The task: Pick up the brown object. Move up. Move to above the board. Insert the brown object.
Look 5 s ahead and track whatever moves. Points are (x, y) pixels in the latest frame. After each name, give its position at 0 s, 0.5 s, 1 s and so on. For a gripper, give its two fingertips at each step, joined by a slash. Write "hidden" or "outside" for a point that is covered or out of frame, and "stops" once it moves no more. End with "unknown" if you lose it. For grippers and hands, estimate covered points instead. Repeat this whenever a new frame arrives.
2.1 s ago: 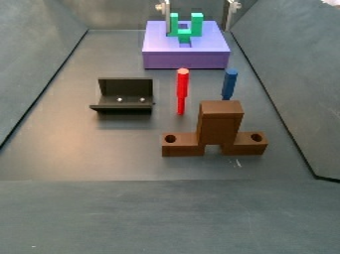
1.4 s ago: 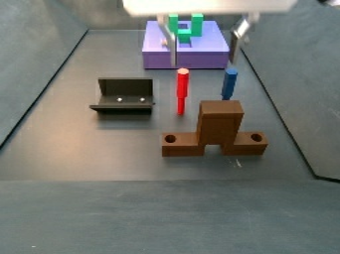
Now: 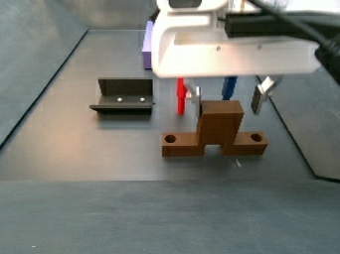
brown T-shaped block with two holes: (215, 130) (216, 130) (216, 130) (217, 130) (218, 129) (217, 127) (214, 124) (214, 111) (226, 58) (217, 3) (180, 0)
gripper: (197, 111)/(251, 110) (198, 123)/(250, 123) (196, 123)/(247, 123) (194, 128)/(243, 127) (207, 127)/(229, 126) (206, 121)/(228, 121) (200, 118)/(222, 118) (199, 108)/(223, 108) (213, 43)/(242, 43) outside outside

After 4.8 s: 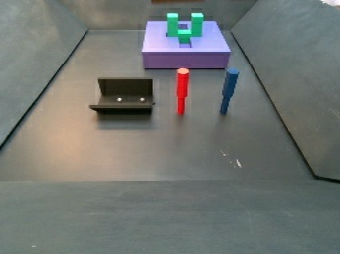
brown T-shaped block with two holes: (180, 0) hidden hidden hidden hidden hidden hidden hidden hidden (173, 0) (177, 1)

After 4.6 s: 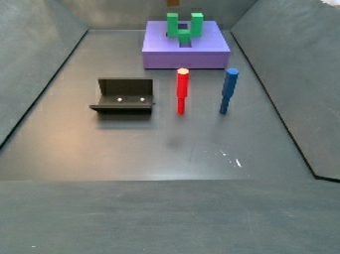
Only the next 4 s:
brown T-shaped block with two holes: (173, 0) (178, 1) (184, 3) (187, 7) (185, 11) (184, 16) (185, 20) (186, 23) (186, 26)
gripper: outside outside outside outside outside outside/(182, 2) (182, 3)/(183, 7) (183, 9)/(184, 13) (184, 12)/(185, 16)

